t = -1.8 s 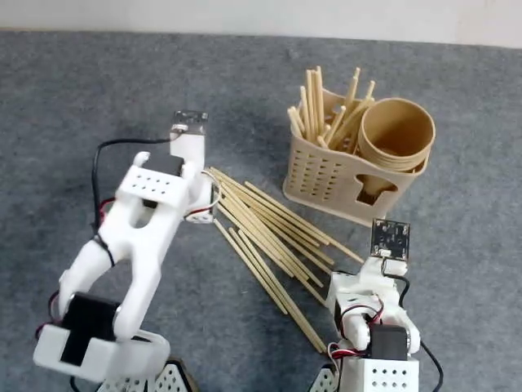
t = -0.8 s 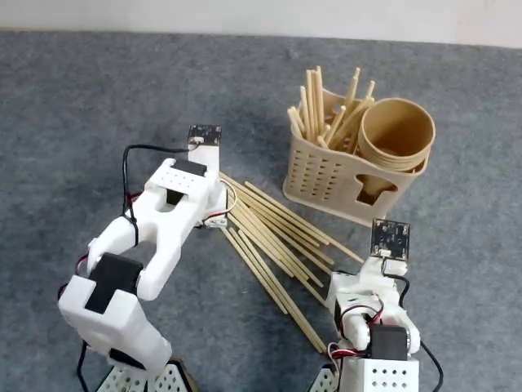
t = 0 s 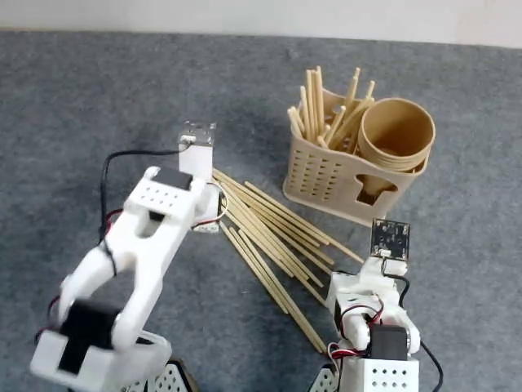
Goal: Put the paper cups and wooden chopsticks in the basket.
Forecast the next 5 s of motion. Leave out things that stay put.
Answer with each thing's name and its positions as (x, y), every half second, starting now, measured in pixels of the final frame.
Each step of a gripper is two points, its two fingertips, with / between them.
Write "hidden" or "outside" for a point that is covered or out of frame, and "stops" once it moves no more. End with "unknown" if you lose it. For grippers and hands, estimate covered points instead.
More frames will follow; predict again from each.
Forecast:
wooden chopstick: (243, 255) (243, 255) (243, 255) (243, 255) (243, 255) (243, 255) (243, 255) (210, 269) (197, 279) (188, 270) (185, 236)
left gripper: (201, 208)/(207, 209) (191, 203)/(196, 203) (184, 194)/(189, 195) (178, 161)/(183, 162) (184, 179)/(195, 181) (194, 203)/(213, 204) (201, 210)/(228, 209) (210, 210)/(216, 211) (198, 216)/(204, 216) (186, 206)/(190, 207) (176, 181)/(182, 181)

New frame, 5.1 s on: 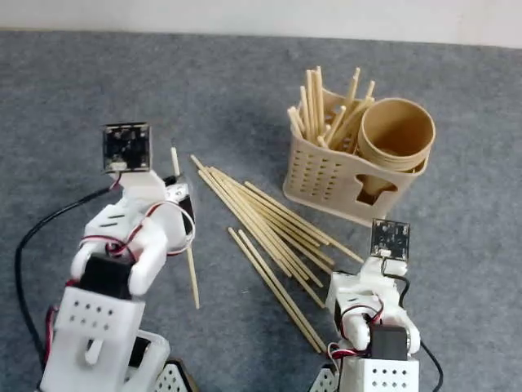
wooden chopstick: (185, 229) (204, 193) (231, 160) (259, 127) (304, 75) (336, 76) (342, 90) (343, 105) (345, 120) stops
left gripper: (175, 176)/(180, 176) (189, 147)/(198, 145) (220, 110)/(232, 111) (251, 73)/(265, 76) (312, 18)/(325, 21) (349, 27)/(359, 31) (319, 58)/(333, 61) (274, 92)/(294, 95) (229, 126)/(255, 129) (206, 141)/(223, 144) (203, 193)/(213, 195)

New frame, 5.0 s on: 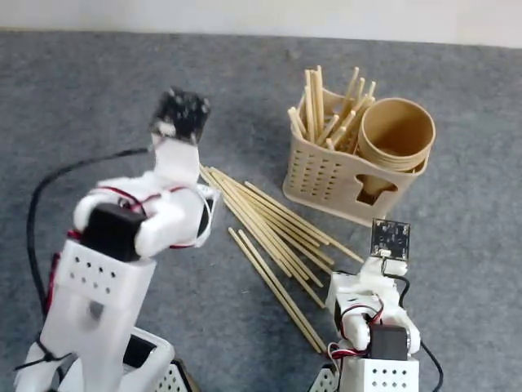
wooden chopstick: (275, 291) (275, 291) (275, 291) (275, 291) (275, 291) (274, 291) (263, 299) (248, 299) (235, 291) (222, 283) (226, 234)
wooden chopstick: (283, 291) (283, 291) (283, 291) (283, 291) (283, 291) (282, 293) (270, 302) (254, 302) (241, 294) (228, 286) (233, 237)
left gripper: (203, 193)/(213, 195) (208, 227)/(223, 231) (218, 233)/(236, 236) (227, 240)/(248, 241) (234, 243)/(257, 243) (238, 245)/(254, 245) (245, 245)/(255, 245) (241, 238)/(250, 238) (228, 227)/(238, 227) (216, 217)/(226, 217) (214, 173)/(226, 171)

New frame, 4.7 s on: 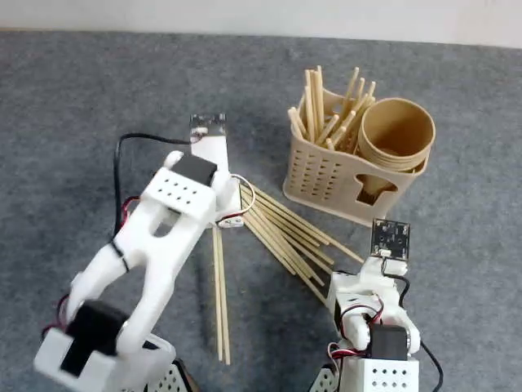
wooden chopstick: (217, 279) (233, 203) (249, 127) (306, 57) (319, 65) (313, 92) (314, 118) stops
wooden chopstick: (223, 283) (240, 206) (257, 129) (312, 59) (324, 65) (319, 92) (321, 114) stops
left gripper: (211, 212)/(221, 212) (217, 146)/(229, 144) (222, 80)/(237, 76) (259, 2)/(281, 0) (294, 4)/(312, 3) (308, 43)/(325, 46) (287, 69)/(308, 74) (227, 114)/(234, 115) (169, 147)/(174, 148) (144, 176)/(149, 177) (129, 202)/(134, 203)

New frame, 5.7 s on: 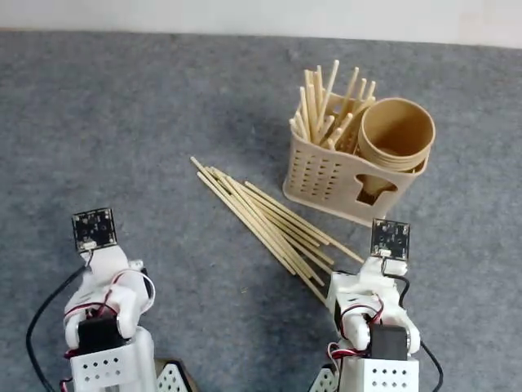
wooden chopstick: (284, 234) (284, 234) (284, 234) (284, 234) (284, 234) (284, 234) hidden (304, 251) stops
right gripper: (352, 278)/(358, 278) (352, 278)/(358, 278) (359, 278)/(365, 278) (346, 264)/(352, 263) (325, 247)/(331, 245) (271, 243)/(278, 238) (249, 230)/(266, 218) (244, 230)/(263, 216) (249, 227)/(261, 217) (249, 225)/(258, 218) (247, 221)/(256, 215)

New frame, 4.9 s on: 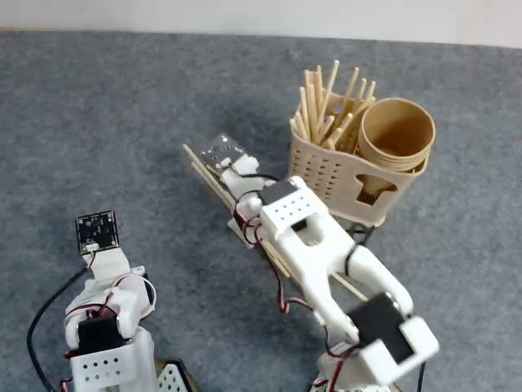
wooden chopstick: (321, 114) (321, 114) (321, 114) (321, 114) (321, 114) (323, 114) (325, 116) (327, 117) (330, 118) stops
wooden chopstick: (232, 202) (241, 189) (228, 157) (216, 113) (221, 65) (249, 47) (285, 51) (321, 55) (334, 70) (340, 85) (339, 85)
wooden chopstick: (241, 220) (241, 200) (277, 263) (269, 265) (265, 269) stops
wooden chopstick: (273, 248) (266, 237) (254, 204) (241, 163) (239, 112) (259, 90) (290, 94) (322, 97) (333, 108) (338, 118) (338, 118)
right gripper: (248, 225)/(257, 218) (245, 208)/(254, 203) (234, 181)/(246, 175) (219, 138)/(233, 131) (217, 87)/(233, 83) (241, 68)/(258, 65) (277, 74)/(293, 72) (313, 80)/(328, 78) (324, 86)/(347, 83) (326, 89)/(357, 84) (316, 81)/(351, 70)

